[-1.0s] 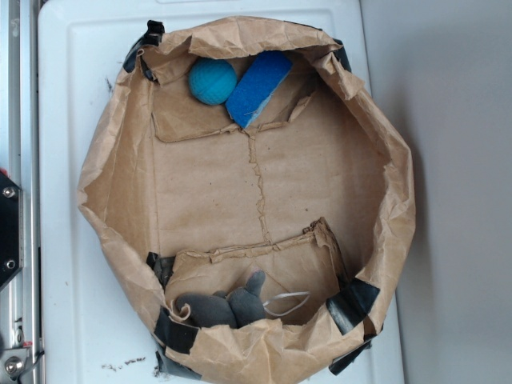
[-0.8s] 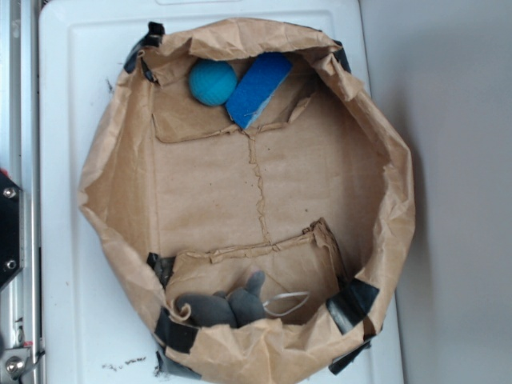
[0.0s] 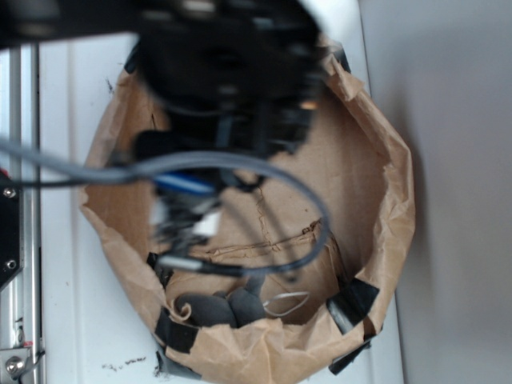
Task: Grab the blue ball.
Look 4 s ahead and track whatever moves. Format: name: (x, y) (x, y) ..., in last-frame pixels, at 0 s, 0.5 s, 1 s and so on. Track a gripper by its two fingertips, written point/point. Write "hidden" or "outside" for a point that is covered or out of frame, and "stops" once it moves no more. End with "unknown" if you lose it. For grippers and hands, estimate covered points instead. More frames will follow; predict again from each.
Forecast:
black robot gripper: (196, 124)/(264, 136) (236, 111)/(301, 129) (196, 100)/(256, 132) (172, 93)/(224, 124) (179, 87)/(226, 116) (192, 80)/(238, 106) (193, 70)/(238, 97) stops

